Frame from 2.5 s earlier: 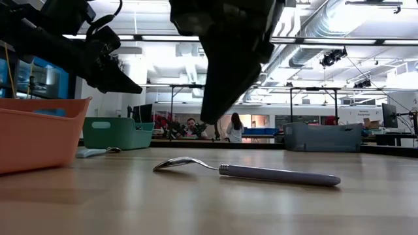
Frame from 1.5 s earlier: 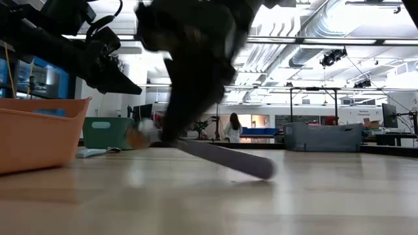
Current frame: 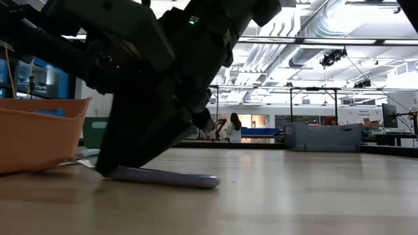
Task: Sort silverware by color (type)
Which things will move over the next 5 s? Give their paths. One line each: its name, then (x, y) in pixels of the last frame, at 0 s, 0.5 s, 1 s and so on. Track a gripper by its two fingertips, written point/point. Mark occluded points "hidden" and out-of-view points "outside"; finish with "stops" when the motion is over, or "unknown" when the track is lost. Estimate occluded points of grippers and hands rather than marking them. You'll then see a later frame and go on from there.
purple-handled utensil: (134, 174) (157, 167) (152, 166) (148, 165) (141, 121) (77, 60) (45, 70) (25, 86) (12, 56) hidden hidden
robot's left gripper: (140, 92)/(140, 92) (139, 94)/(139, 94) (139, 95)/(139, 95) (139, 95)/(139, 95) (139, 94)/(139, 94) (138, 86)/(138, 86) stops
robot's right gripper: (114, 183)/(131, 183) (143, 172)/(149, 169) (117, 175)/(126, 172) (121, 176)/(122, 176) (126, 125)/(126, 125) (25, 36)/(25, 36) outside outside outside outside outside

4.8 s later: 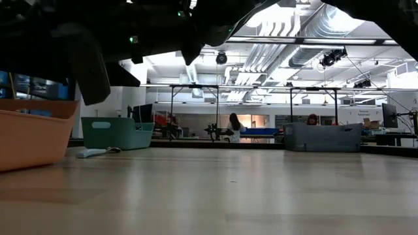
grey-green-handled utensil: hidden hidden hidden hidden hidden hidden hidden (395, 149) (222, 87) (203, 64) (184, 41)
robot's left gripper: (139, 83)/(139, 83) (139, 84)/(139, 84) (139, 84)/(139, 84) (139, 84)/(139, 83) (139, 84)/(139, 83) (139, 84)/(139, 84) (138, 85)/(138, 85) (139, 79)/(139, 79) (145, 66)/(145, 65) (158, 52)/(152, 44) (174, 26)/(167, 14)
robot's right gripper: outside outside (53, 107)/(53, 107) (194, 62)/(194, 62) outside outside outside outside (210, 80)/(210, 80) outside outside

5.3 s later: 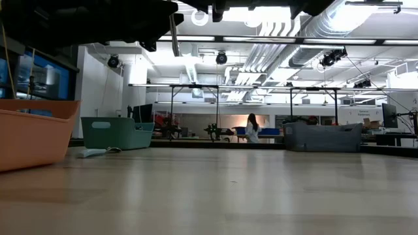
grey-green-handled utensil: (173, 27) (156, 45) (139, 62) (127, 91) (125, 117) hidden hidden hidden hidden hidden hidden
robot's left gripper: (181, 18)/(176, 8) (179, 14)/(179, 14) (155, 62)/(155, 62) (130, 94)/(130, 94) (122, 121)/(123, 121) (117, 132)/(118, 132) (121, 115)/(125, 115) (110, 98)/(114, 96) (109, 124)/(117, 123) (98, 143)/(108, 145) (101, 153)/(104, 153)
robot's right gripper: outside outside (202, 28)/(204, 28) (221, 68)/(221, 68) (228, 80)/(228, 80) (228, 78)/(228, 78) (227, 72)/(227, 72) stops

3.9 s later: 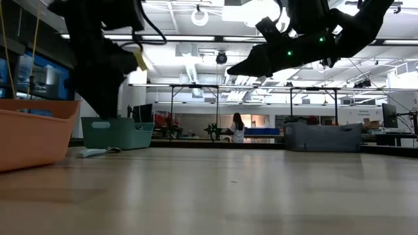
light-blue-handled utensil: (97, 152) (96, 152) (94, 151) (106, 142) (163, 98) (191, 41) (190, 33) (205, 35) (232, 41) (292, 78) (322, 115)
robot's left gripper: (106, 117)/(113, 116) (99, 139)/(109, 141) (101, 152)/(105, 153) (112, 145)/(112, 145) (184, 83)/(184, 83) (197, 23)/(197, 23) (197, 13)/(197, 13) (197, 13)/(196, 10) (183, 16)/(182, 10) (164, 33)/(163, 32) (163, 36)/(162, 35)
robot's right gripper: (227, 72)/(227, 72) (226, 71)/(226, 71) (226, 71)/(226, 71) (231, 84)/(231, 84) (246, 78)/(246, 78) (215, 36)/(216, 48) (177, 16)/(179, 26) (178, 24)/(179, 26) (217, 34)/(218, 34) (299, 87)/(299, 87) (320, 120)/(320, 120)

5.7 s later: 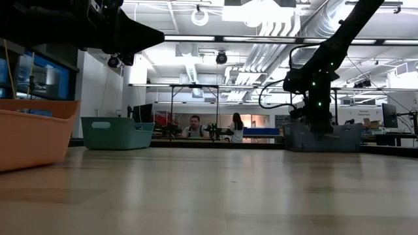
robot's left gripper: (163, 38)/(162, 37) (163, 43)/(163, 42) (159, 41)/(158, 40) (137, 56)/(137, 55) (120, 54)/(119, 54) (107, 47)/(106, 47) (107, 52)/(107, 51) (109, 59)/(109, 59) stops
robot's right gripper: (317, 140)/(317, 140) (308, 120)/(309, 118) (281, 85)/(281, 85) (287, 68)/(287, 68) (306, 61)/(306, 61) (317, 53)/(317, 53) (317, 60)/(317, 60) (317, 70)/(317, 70) stops

